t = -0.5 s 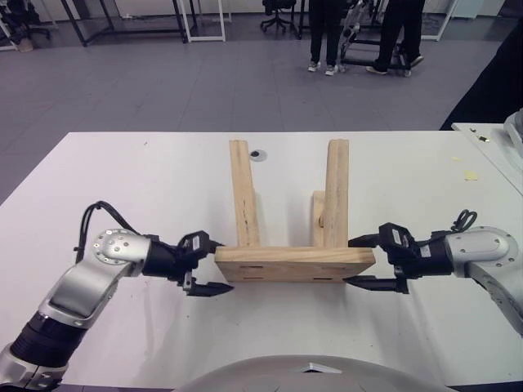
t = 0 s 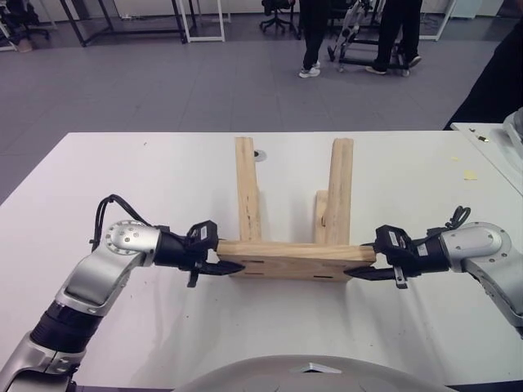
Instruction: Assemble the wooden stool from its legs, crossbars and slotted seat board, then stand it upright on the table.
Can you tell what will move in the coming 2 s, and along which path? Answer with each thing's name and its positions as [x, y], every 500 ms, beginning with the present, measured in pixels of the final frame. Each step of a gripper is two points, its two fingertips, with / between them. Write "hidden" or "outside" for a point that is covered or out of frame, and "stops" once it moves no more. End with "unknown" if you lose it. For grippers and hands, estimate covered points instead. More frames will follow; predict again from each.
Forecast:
wooden stool: [295, 228] [302, 176] [305, 195] [308, 215] [311, 234]
left gripper: [245, 267]/[244, 252] [221, 162]/[224, 166] [208, 154]/[206, 157] [195, 147]/[187, 147] [181, 140]/[169, 138]
right gripper: [344, 272]/[346, 254] [389, 163]/[386, 167] [393, 173]/[389, 177] [396, 182]/[392, 188] [400, 191]/[395, 198]

